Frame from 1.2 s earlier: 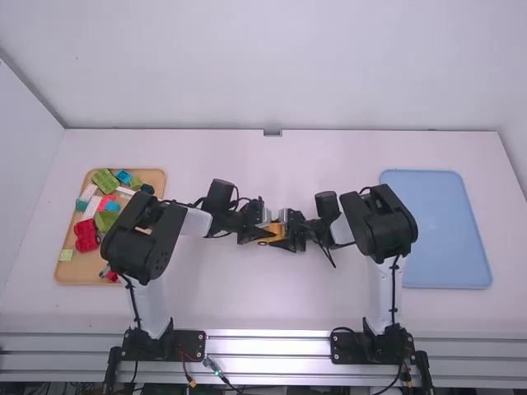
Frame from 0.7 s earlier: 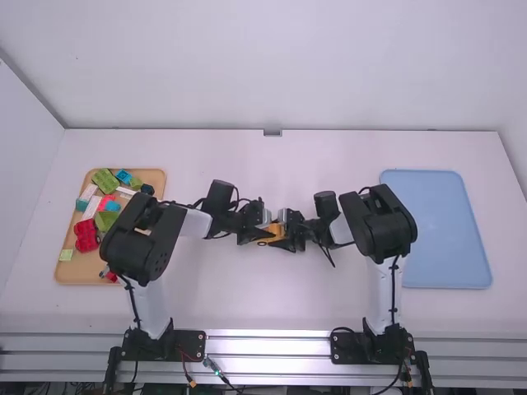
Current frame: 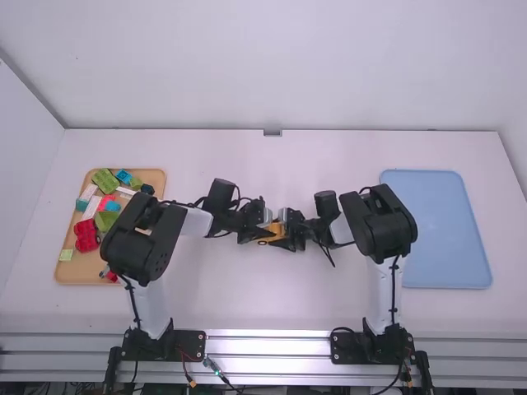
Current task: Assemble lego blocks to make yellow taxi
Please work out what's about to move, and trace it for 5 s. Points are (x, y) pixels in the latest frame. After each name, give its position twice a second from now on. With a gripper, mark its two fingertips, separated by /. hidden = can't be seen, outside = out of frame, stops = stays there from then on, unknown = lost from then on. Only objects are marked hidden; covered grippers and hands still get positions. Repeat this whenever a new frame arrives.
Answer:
yellow lego taxi: (271, 233) (271, 232) (271, 232) (272, 231) (273, 229) (276, 216) (319, 182) (404, 198) (417, 225) (417, 229) hidden
robot's left gripper: (274, 225)/(274, 234) (274, 224)/(275, 233) (274, 223)/(274, 234) (269, 222)/(270, 235) (268, 210)/(271, 240) (247, 187)/(254, 219) (227, 174)/(240, 203) (219, 160)/(237, 187) (214, 159)/(235, 184) (213, 159)/(234, 183) (214, 168)/(241, 182)
robot's right gripper: (269, 242)/(270, 224) (269, 241)/(270, 224) (269, 241)/(270, 223) (269, 241)/(270, 224) (269, 242)/(270, 224) (268, 233)/(269, 216) (319, 190)/(329, 177) (395, 203)/(415, 202) (408, 226)/(428, 231) (400, 222)/(433, 232) (381, 188)/(418, 190)

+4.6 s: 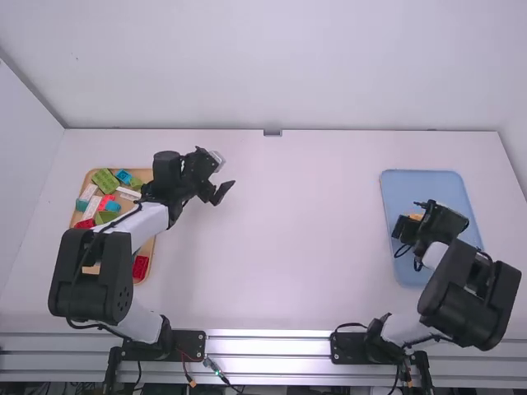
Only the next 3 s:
robot's left gripper: (211, 159)/(234, 181) (210, 165)/(239, 178) (205, 148)/(238, 160) (184, 147)/(214, 153) (158, 162)/(179, 163) (165, 200)/(172, 200) (172, 227)/(172, 227)
robot's right gripper: (400, 220)/(432, 230) (369, 184)/(406, 184) (309, 185)/(344, 171) (327, 186)/(358, 180) (362, 211)/(381, 211) (365, 240)/(371, 240) (373, 232)/(373, 232)

